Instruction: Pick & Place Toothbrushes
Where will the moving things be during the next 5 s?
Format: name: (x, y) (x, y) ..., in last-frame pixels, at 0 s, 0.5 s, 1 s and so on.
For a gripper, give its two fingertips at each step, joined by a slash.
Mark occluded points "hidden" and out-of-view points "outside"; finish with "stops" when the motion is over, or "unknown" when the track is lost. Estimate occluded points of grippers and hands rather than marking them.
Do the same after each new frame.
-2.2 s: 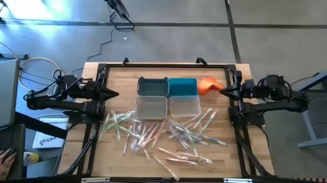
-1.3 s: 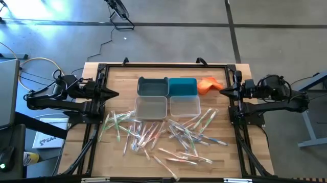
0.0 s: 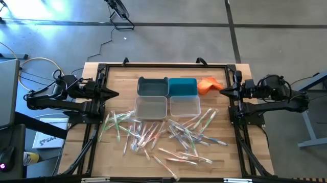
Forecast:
robot's left gripper: (120, 95)/(120, 95) (120, 95)/(120, 95) (120, 95)/(120, 95) (120, 95)/(120, 95) (120, 95)/(120, 95) (120, 95)/(120, 95) (121, 95)/(121, 95) (120, 96)/(120, 96) (122, 98)/(122, 98) (128, 100)/(128, 100) (130, 103)/(130, 103)
robot's right gripper: (219, 92)/(219, 92) (219, 92)/(219, 92) (219, 92)/(219, 92) (219, 92)/(219, 92) (219, 92)/(219, 92) (219, 92)/(219, 92) (219, 92)/(219, 92) (219, 92)/(219, 92) (218, 93)/(218, 93) (212, 96)/(212, 96) (208, 100)/(208, 100)

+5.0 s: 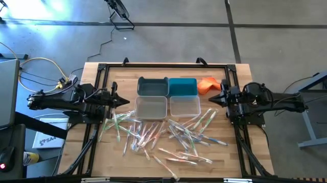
robot's left gripper: (130, 103)/(130, 103) (131, 104)/(131, 104) (132, 106)/(132, 106) (132, 106)/(132, 106) (133, 107)/(133, 107) stops
robot's right gripper: (208, 100)/(208, 100) (206, 101)/(206, 101) (204, 102)/(204, 102) (203, 104)/(203, 103) (202, 104)/(202, 104) (201, 101)/(201, 101) (199, 102)/(199, 102) (198, 103)/(198, 103) (199, 100)/(199, 100) (201, 100)/(201, 100) (202, 102)/(202, 102)

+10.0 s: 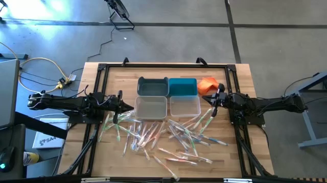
robot's left gripper: (134, 109)/(134, 109) (134, 109)/(134, 109) (134, 102)/(134, 102) (132, 93)/(132, 93) stops
robot's right gripper: (202, 97)/(202, 97) (202, 96)/(202, 96) (202, 97)/(202, 97) (202, 96)/(202, 96) (202, 96)/(202, 96) (202, 96)/(202, 96) (202, 96)/(202, 96) (202, 93)/(202, 93) (196, 95)/(196, 95) (191, 105)/(191, 104) (189, 124)/(189, 124)

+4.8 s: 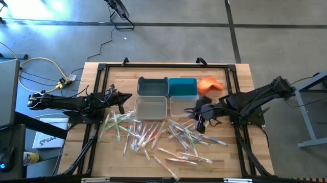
green wrapped toothbrush: (192, 142) (192, 142) (192, 142) (192, 142) (192, 142) (192, 142) (192, 142) (193, 140) (195, 127) (200, 106) (200, 95)
orange wrapped toothbrush: (195, 157) (195, 157) (195, 157) (195, 157) (195, 157) (195, 157) (196, 156) (199, 153) (193, 154) (188, 156) (188, 156)
robot's right gripper: (189, 118)/(189, 118) (187, 126)/(188, 123) (188, 129)/(190, 125) (189, 136)/(192, 133) (188, 137)/(190, 133) (188, 137)/(190, 134) (188, 137)/(190, 134) (189, 137)/(190, 137) (186, 125)/(186, 124) (191, 95)/(191, 94) (192, 79)/(192, 79)

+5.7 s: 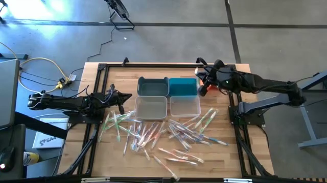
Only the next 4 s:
green wrapped toothbrush: (200, 80) (192, 80) (183, 80) (182, 82) (182, 83) (181, 85) stops
robot's right gripper: (196, 74)/(196, 74) (183, 70)/(183, 70) (177, 74)/(177, 74) (178, 78)/(178, 78) (176, 80)/(176, 80) (176, 81)/(177, 78) (176, 78)/(177, 75) (185, 89)/(186, 87) (188, 93)/(188, 93)

